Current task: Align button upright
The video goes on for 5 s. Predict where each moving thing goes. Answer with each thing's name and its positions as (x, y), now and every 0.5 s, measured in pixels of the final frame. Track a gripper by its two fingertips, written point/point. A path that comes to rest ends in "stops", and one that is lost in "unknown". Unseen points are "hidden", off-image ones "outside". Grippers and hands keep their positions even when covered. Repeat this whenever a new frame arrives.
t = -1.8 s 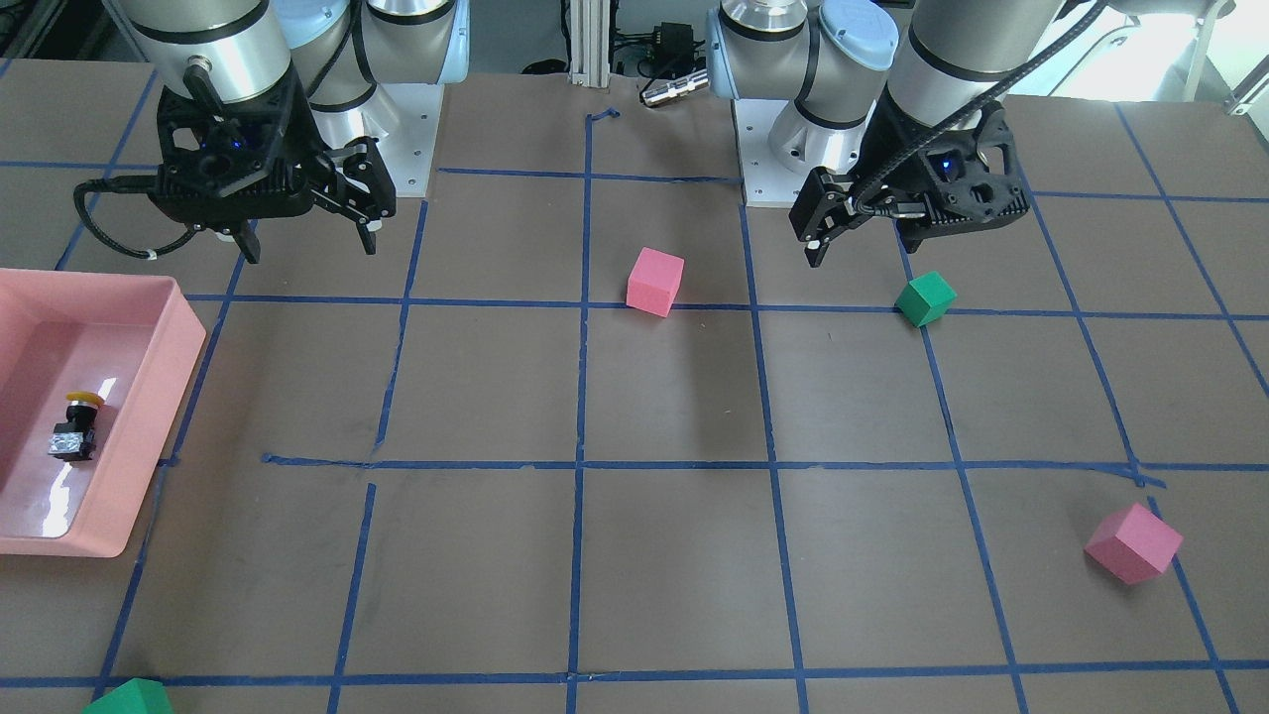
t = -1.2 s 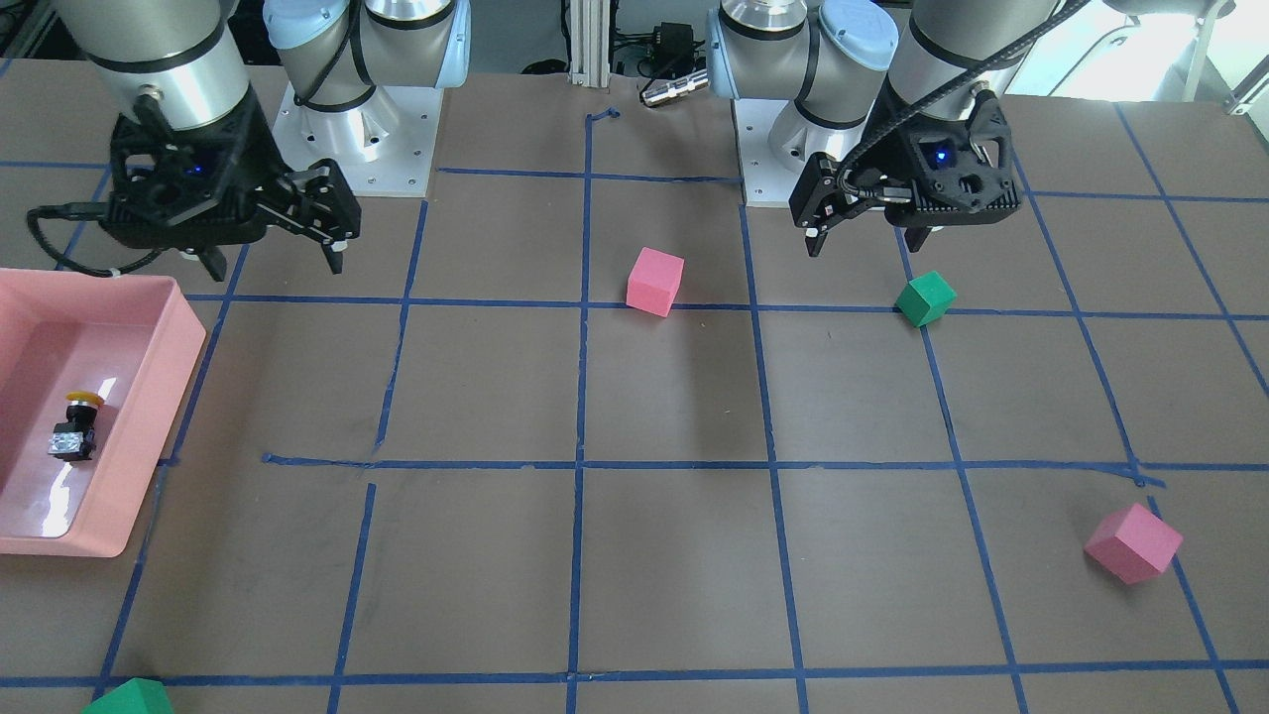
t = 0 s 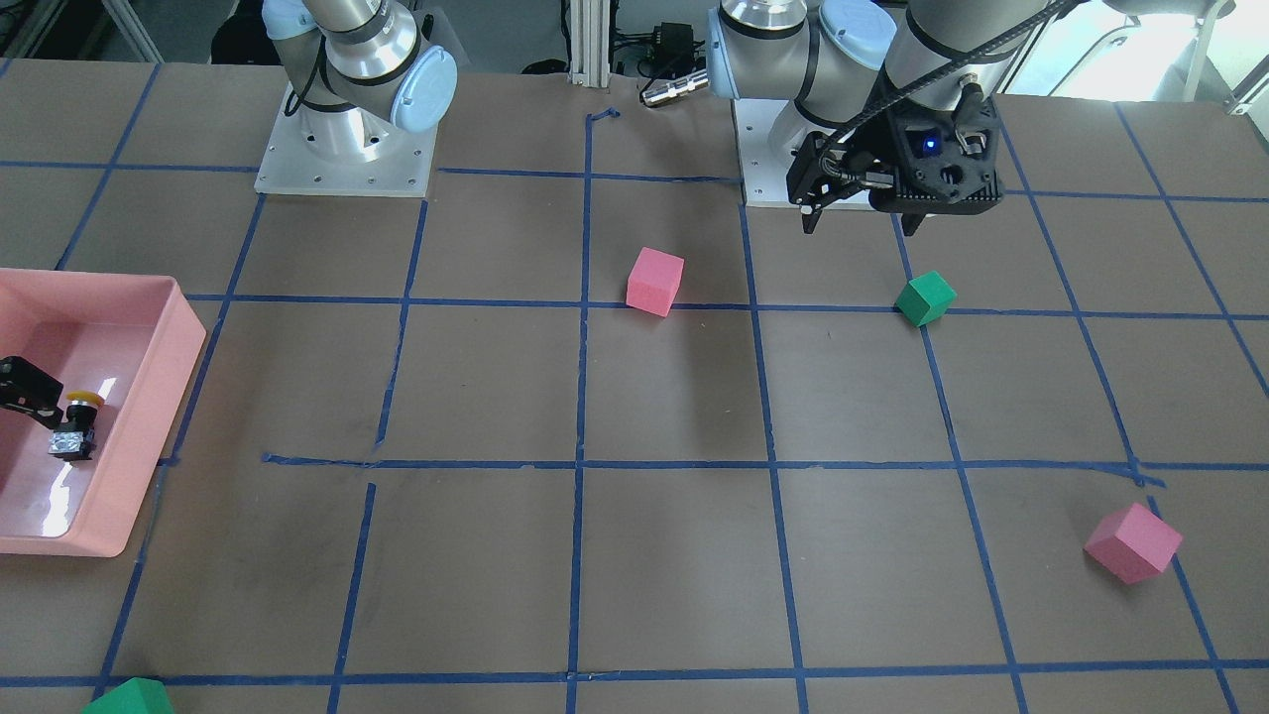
yellow-capped black push button: (77, 426) (77, 426) (77, 426) (77, 426) (77, 426) (77, 426) (77, 426) (76, 426) (73, 426) (70, 426) (42, 421)
robot's left gripper: (901, 230)/(811, 229) (902, 228)/(811, 228) (900, 225)/(810, 224) (896, 228)/(806, 225) (899, 231)/(809, 228) (900, 227)/(810, 224) (885, 232)/(798, 229) (881, 231)/(796, 229) (905, 219)/(817, 220) (916, 199)/(827, 201) (915, 195)/(826, 197)
robot's right gripper: (56, 422)/outside (74, 443)/outside (83, 442)/(4, 446) (90, 440)/(12, 444) (102, 439)/(25, 443) (104, 439)/(28, 442) (104, 438)/(27, 441) (108, 436)/(33, 439) (111, 435)/(40, 437) (90, 431)/(53, 431) (61, 411)/(21, 412)

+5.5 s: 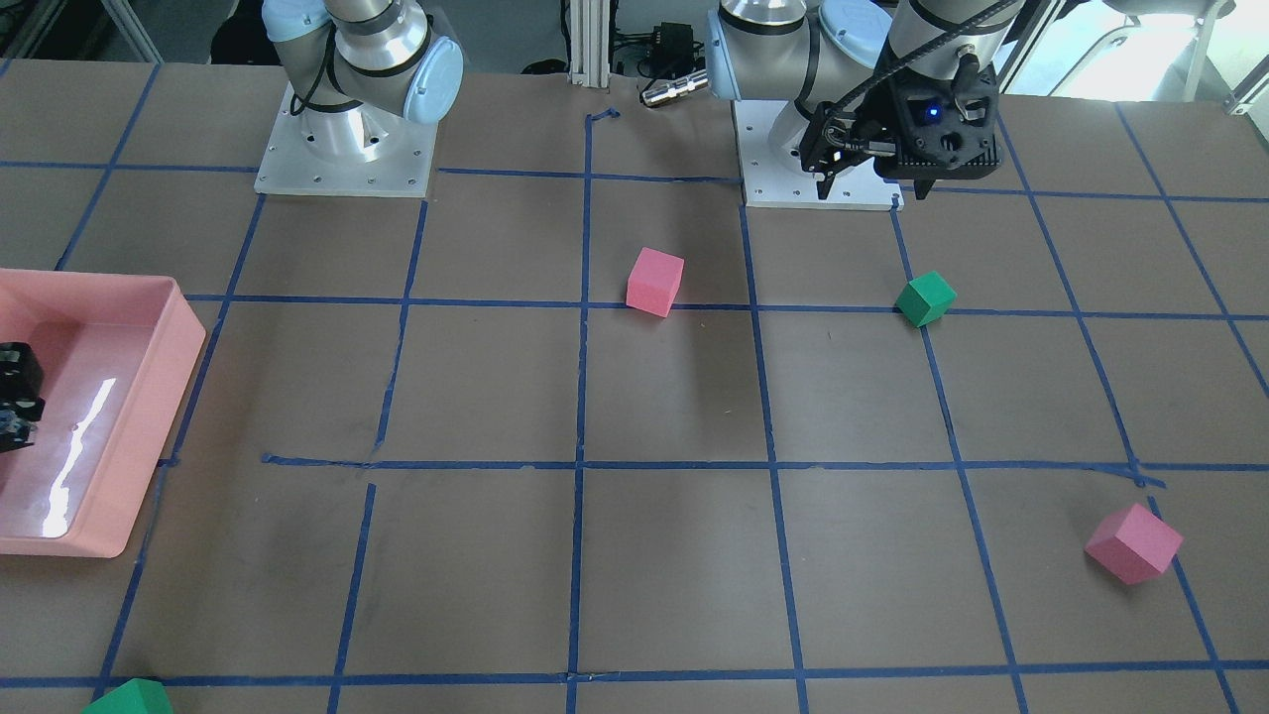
yellow-capped black push button: (12, 415) (242, 419) (472, 424) (586, 426) (593, 426) stops
robot's left gripper: (913, 193)/(824, 195) (913, 188)/(822, 181) (898, 179)/(811, 174) (870, 184)/(789, 182) (852, 191)/(775, 189) (831, 206)/(758, 204) (816, 227)/(743, 223) (782, 249)/(712, 241) (739, 272)/(670, 260) (713, 294)/(645, 282) (696, 318)/(631, 307)
robot's right gripper: (44, 413)/outside (319, 422)/(272, 424) (546, 417)/(507, 415) (614, 426)/(579, 422) (612, 428)/(579, 424) (613, 425)/(571, 418) (623, 423)/(552, 420) (518, 423)/(433, 424) (350, 304)/(246, 309) (384, 238)/(277, 248) (386, 242)/(279, 252)

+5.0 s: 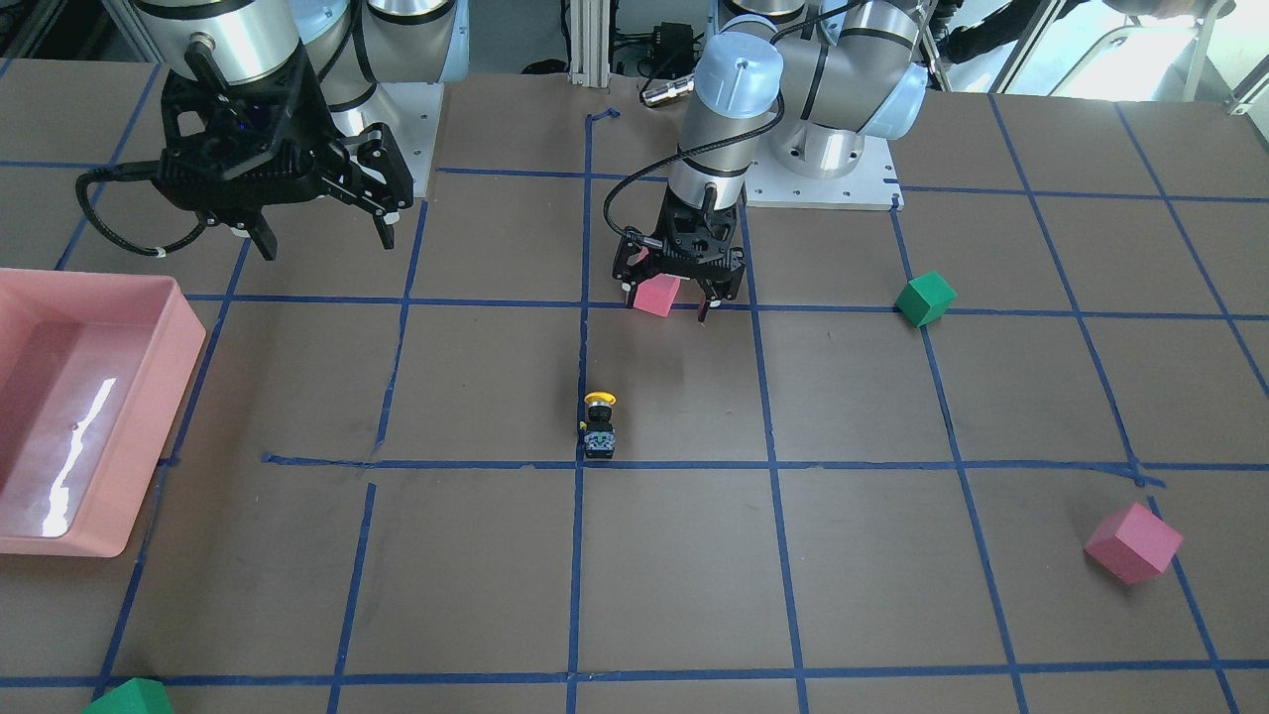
yellow-capped black push button: (599, 426) (599, 426) (599, 426) (599, 426) (599, 426) (599, 426) (598, 425) (595, 421) (605, 411) (618, 399) (630, 387)
robot's left gripper: (698, 317)/(633, 305) (678, 339)/(613, 327) (665, 366)/(600, 354) (650, 388)/(586, 377) (639, 404)/(575, 392) (630, 415)/(568, 403) (615, 416)/(573, 408) (603, 407)/(574, 404) (601, 397)/(571, 396) (609, 372)/(578, 373) (630, 357)/(599, 360)
robot's right gripper: (386, 241)/(279, 251) (376, 248)/(269, 256) (351, 255)/(244, 261) stops

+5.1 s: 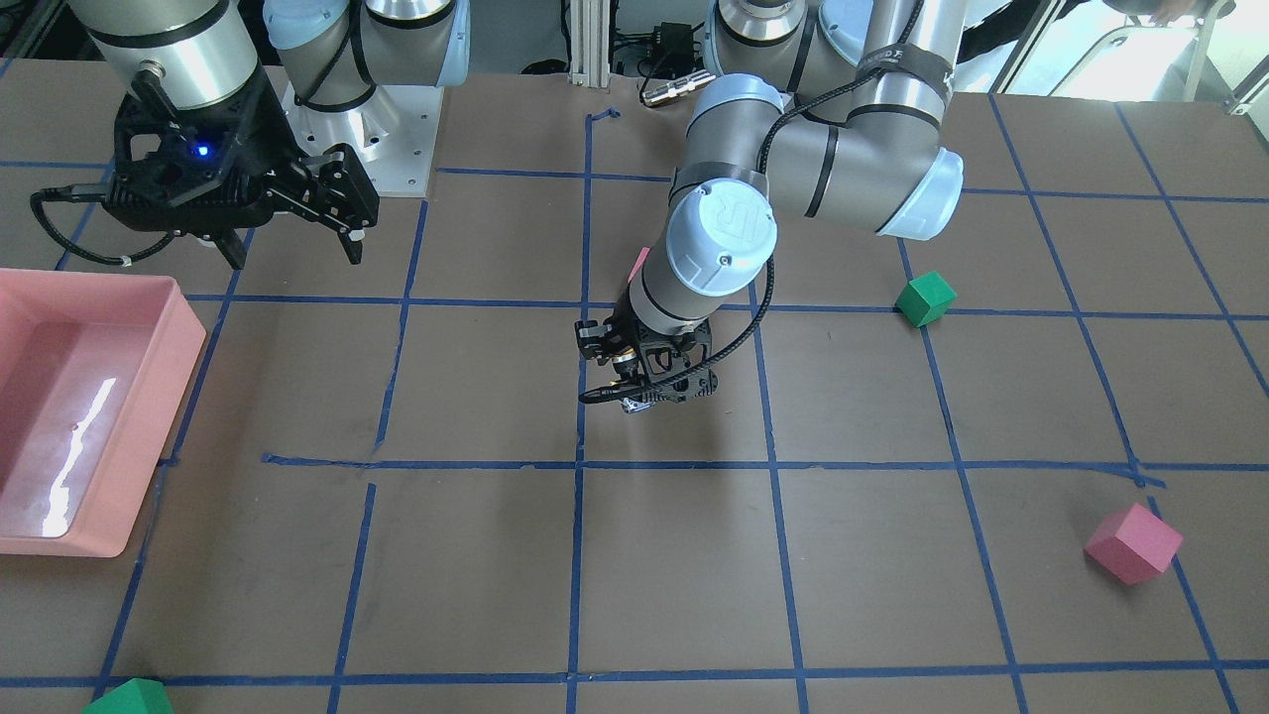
yellow-capped black push button: (632, 385) (611, 367) (594, 359) (587, 369) (583, 377) (583, 384) stops
robot's left gripper: (632, 354)/(601, 357) (615, 332)/(587, 342) (577, 329)/(556, 347) (566, 340)/(549, 362) (575, 357)/(560, 379) (573, 363)/(559, 386) (574, 366)/(561, 389) (587, 357)/(563, 403) (621, 365)/(598, 425) (711, 384)/(681, 447) (890, 402)/(839, 437)

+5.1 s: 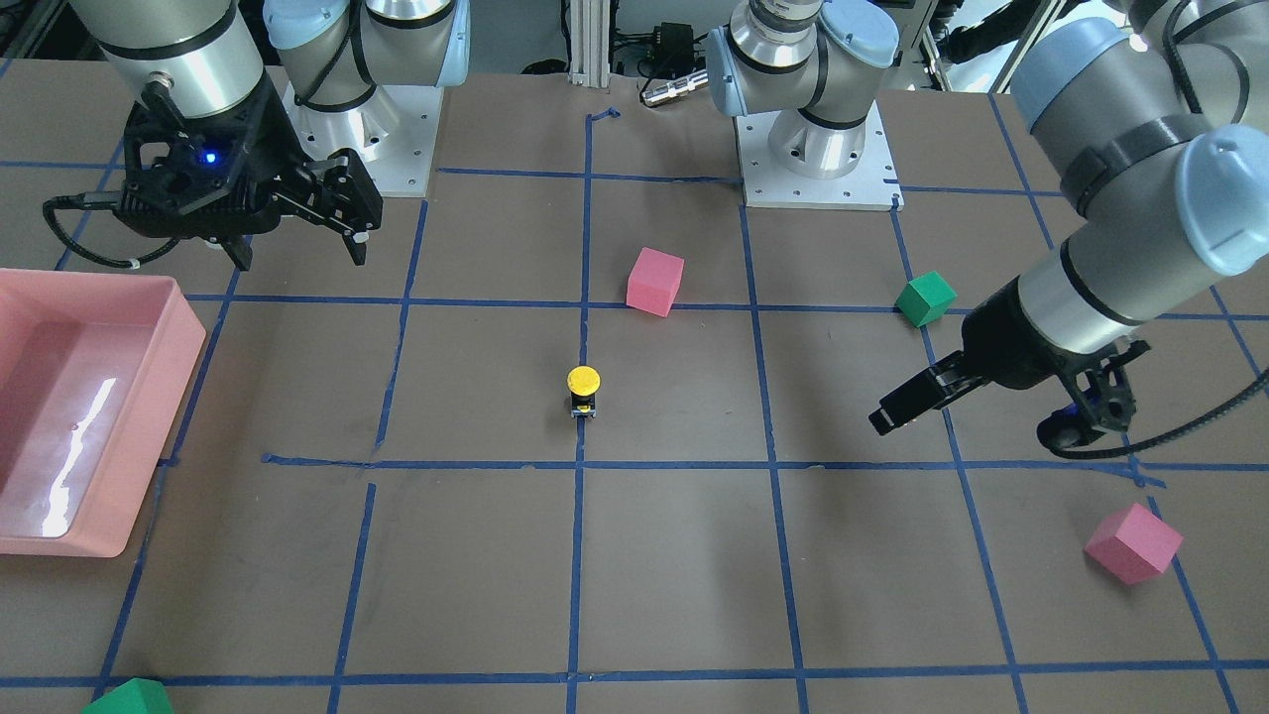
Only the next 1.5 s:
robot's left gripper: (927, 396)/(870, 427) (1044, 313)/(959, 330) (992, 278)/(900, 286) (932, 266)/(838, 266)

